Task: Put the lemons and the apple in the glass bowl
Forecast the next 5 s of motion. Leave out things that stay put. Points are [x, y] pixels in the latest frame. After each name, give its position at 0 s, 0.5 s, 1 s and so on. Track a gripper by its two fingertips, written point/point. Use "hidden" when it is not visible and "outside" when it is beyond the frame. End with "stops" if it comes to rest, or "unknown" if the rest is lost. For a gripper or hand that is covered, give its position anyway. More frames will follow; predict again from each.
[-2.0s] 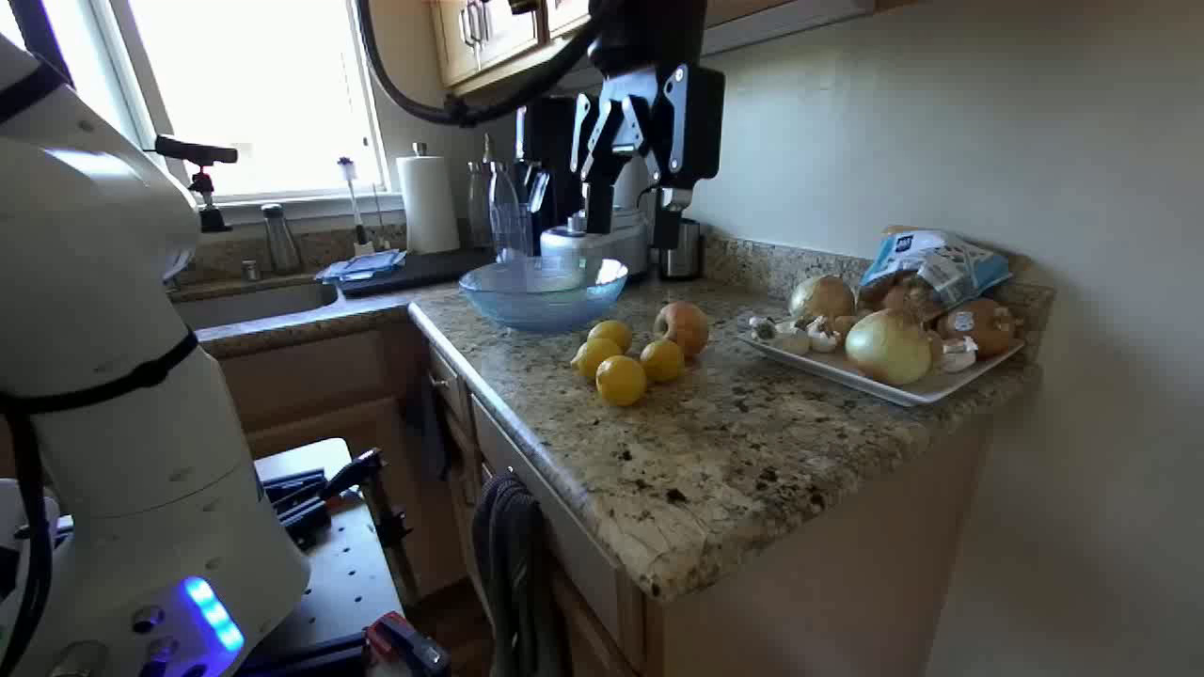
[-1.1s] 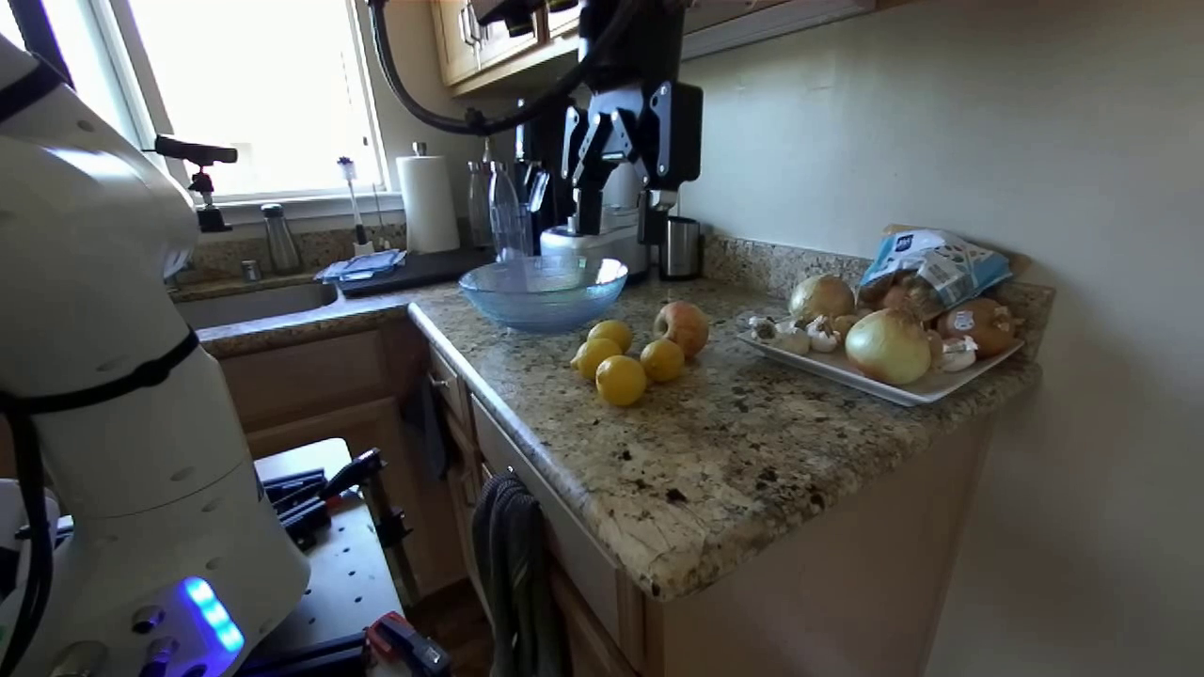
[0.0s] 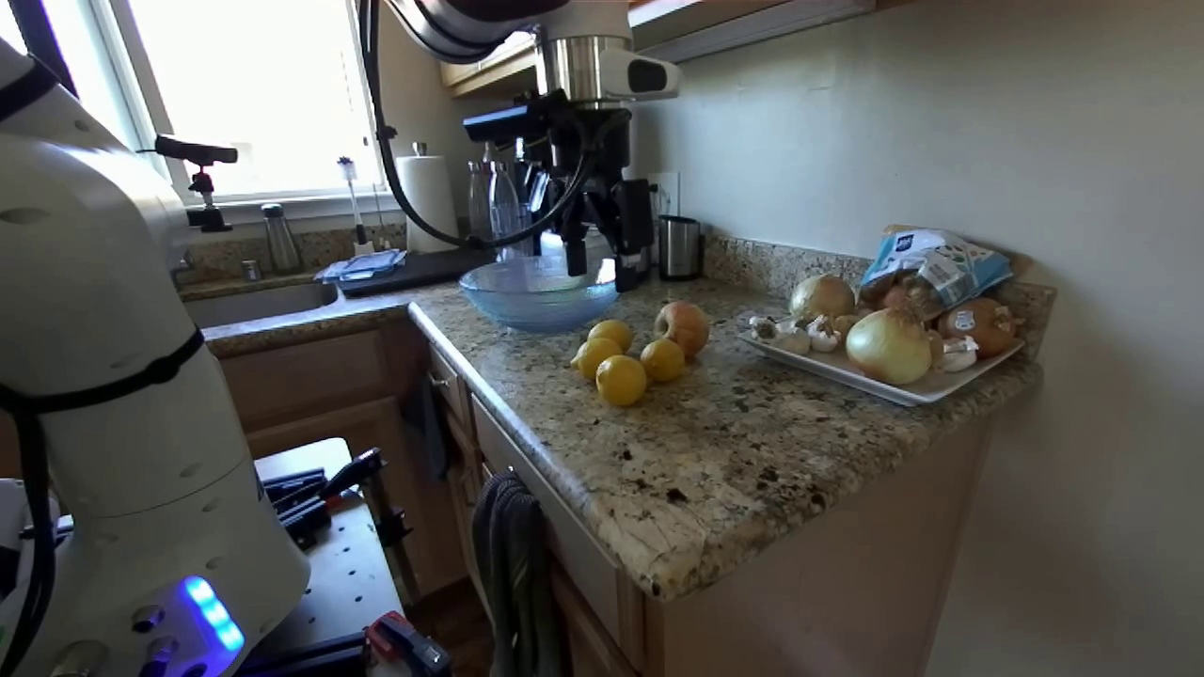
yellow lemon: [621, 380] [621, 380] [621, 380] [621, 380] [623, 380] [607, 327] [588, 278] [556, 248] [547, 261] [544, 285] [550, 307]
gripper: [626, 290]/[581, 276] [637, 318]/[583, 306] [648, 363]/[592, 351] [653, 389]/[595, 378] [646, 392]/[607, 385] [640, 363]/[603, 357] [613, 283]/[577, 285] [575, 249]/[542, 252] [569, 273]/[537, 274] [567, 295]/[535, 293] [565, 281]/[517, 278]

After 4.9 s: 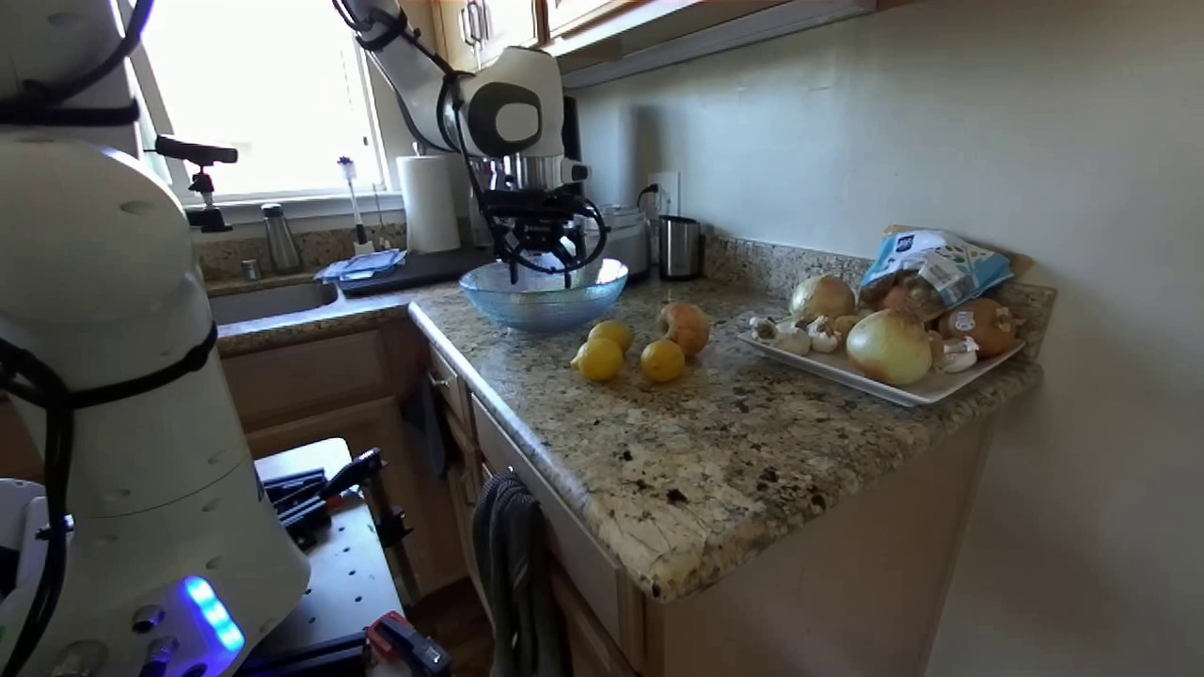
yellow lemon: [598, 359] [598, 359] [598, 359] [598, 359] [598, 359] [598, 359] [597, 359] [594, 358] [593, 344] [584, 292] [546, 249]
gripper: [566, 284]/[518, 281] [562, 253]/[513, 250] [597, 243]/[545, 243] [620, 291]/[569, 286] [618, 336]/[570, 323] [613, 361]/[572, 341] [616, 371]/[580, 348] [610, 379]/[586, 363] [606, 371]/[583, 356] [606, 312]/[580, 304] [568, 253]/[539, 252]

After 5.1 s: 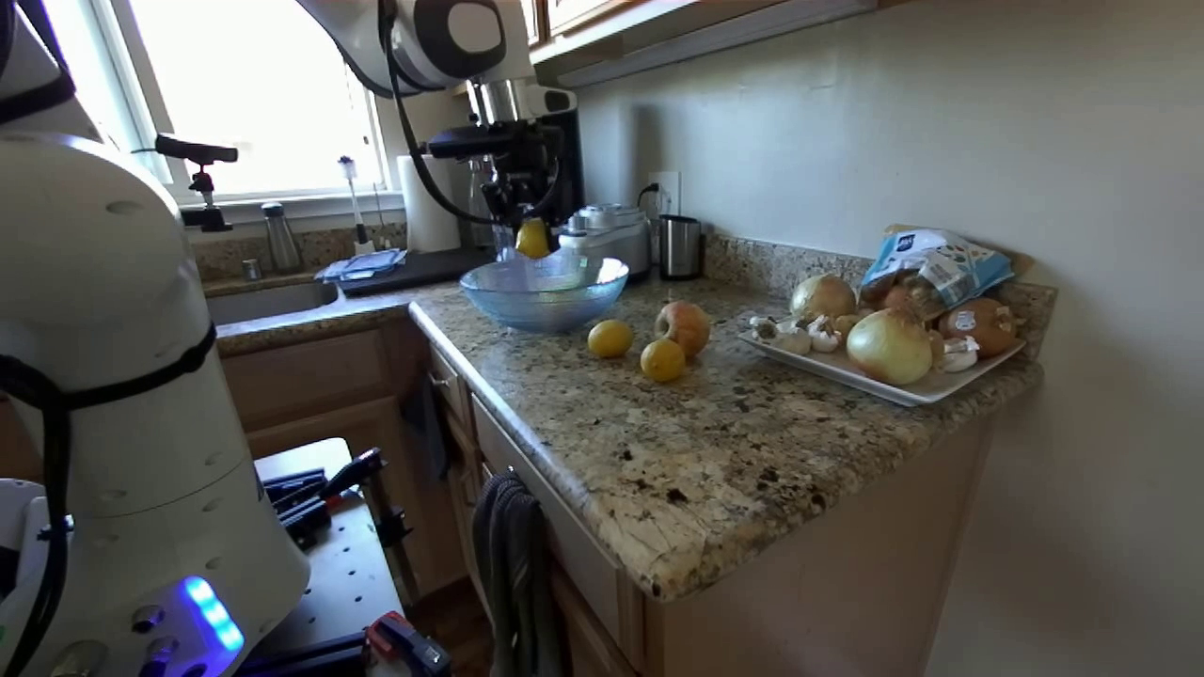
yellow lemon: [534, 239] [517, 258] [519, 286] [520, 307] stops
gripper: [554, 249]/[526, 249] [536, 268]/[506, 268] [538, 294]/[508, 294] [543, 297]/[501, 295] [544, 256]/[494, 252] [567, 222]/[518, 221] [625, 243]/[575, 242] [657, 294]/[605, 287] [677, 348]/[623, 337] [689, 372]/[635, 359] [680, 377]/[642, 367]

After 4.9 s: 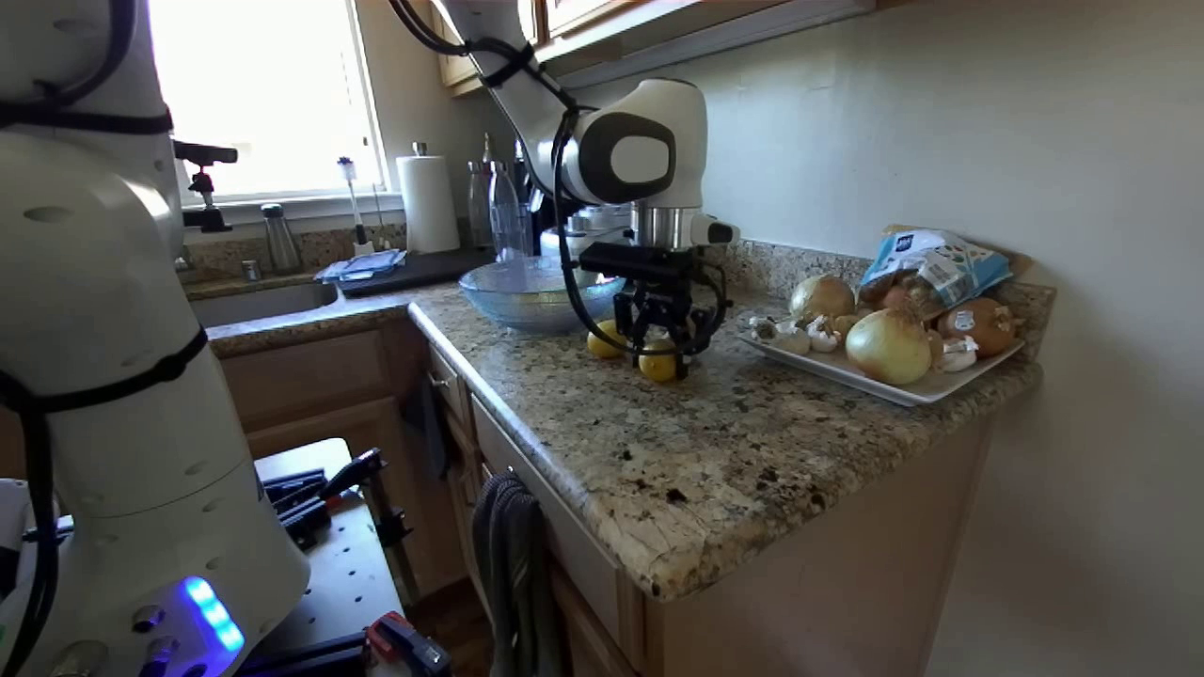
yellow lemon: [658, 359] [662, 349] [640, 276] [589, 243] [549, 249] [539, 273] [534, 289] [534, 300] stops
gripper: [681, 376]/[640, 365] [683, 370]/[652, 363] [671, 293]/[637, 293] [614, 244]/[582, 247] [565, 261]/[537, 263] [550, 287]/[524, 289] [558, 277]/[516, 279] [566, 250]/[518, 252] [608, 223]/[558, 228] [670, 243]/[622, 244] [679, 286]/[642, 280]

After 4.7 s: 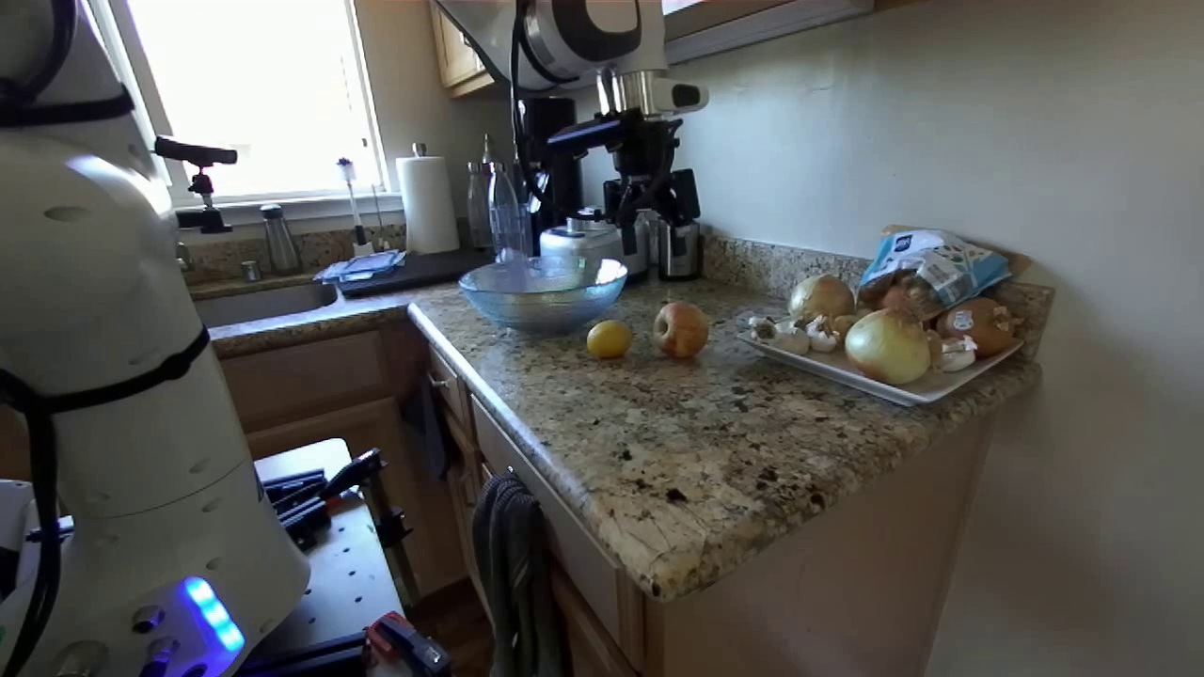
red-yellow apple: [681, 329] [681, 329] [681, 329] [682, 329] [683, 329] [684, 332] [683, 333] [678, 322] [641, 291] [595, 255] [567, 241]
gripper: [680, 255]/[635, 254] [676, 299]/[643, 290] [680, 310]/[653, 296] [690, 321]/[663, 305] [696, 323]/[668, 307] [702, 338]/[670, 325] [705, 348]/[673, 338] [703, 344]/[671, 333] [685, 284]/[650, 277] [628, 243]/[591, 241] [580, 255]/[541, 254]

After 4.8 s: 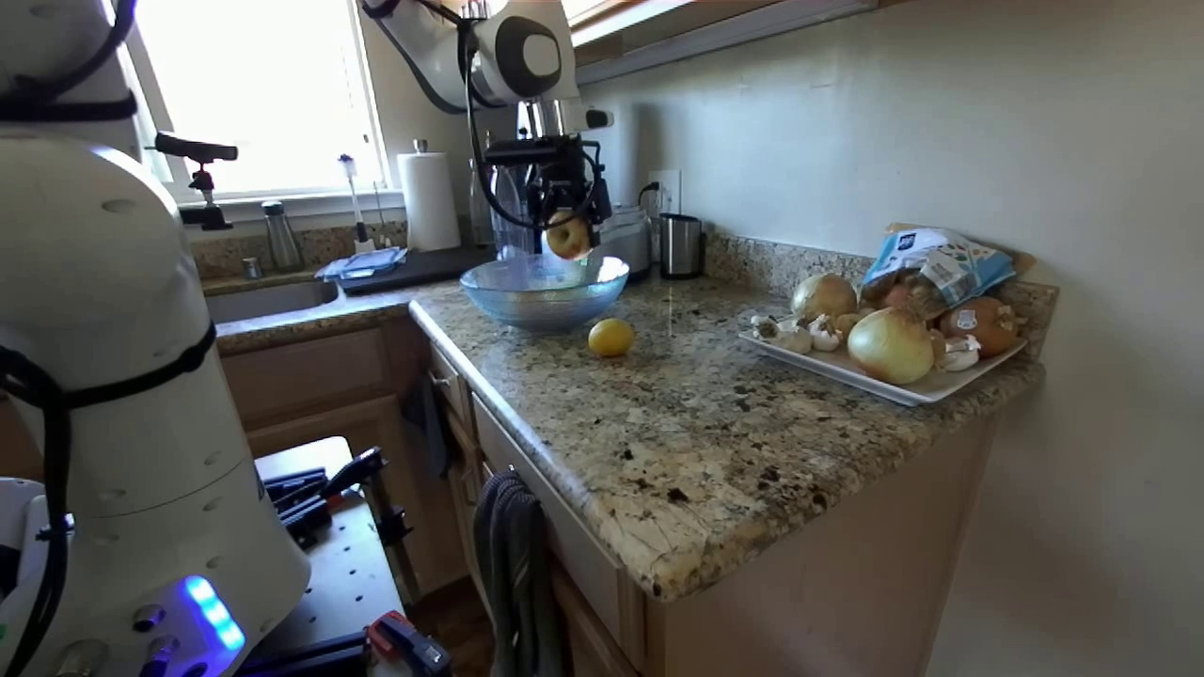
red-yellow apple: [568, 233] [565, 254] [561, 274] [559, 290] stops
gripper: [593, 248]/[554, 246] [575, 273]/[534, 271] [579, 283]/[538, 282] [581, 285]/[537, 283] [577, 259]/[532, 258] [593, 222]/[545, 225] [629, 220]/[576, 223] [658, 259]/[599, 257] [665, 296]/[604, 293] [646, 315]/[588, 309] [622, 315]/[566, 308]

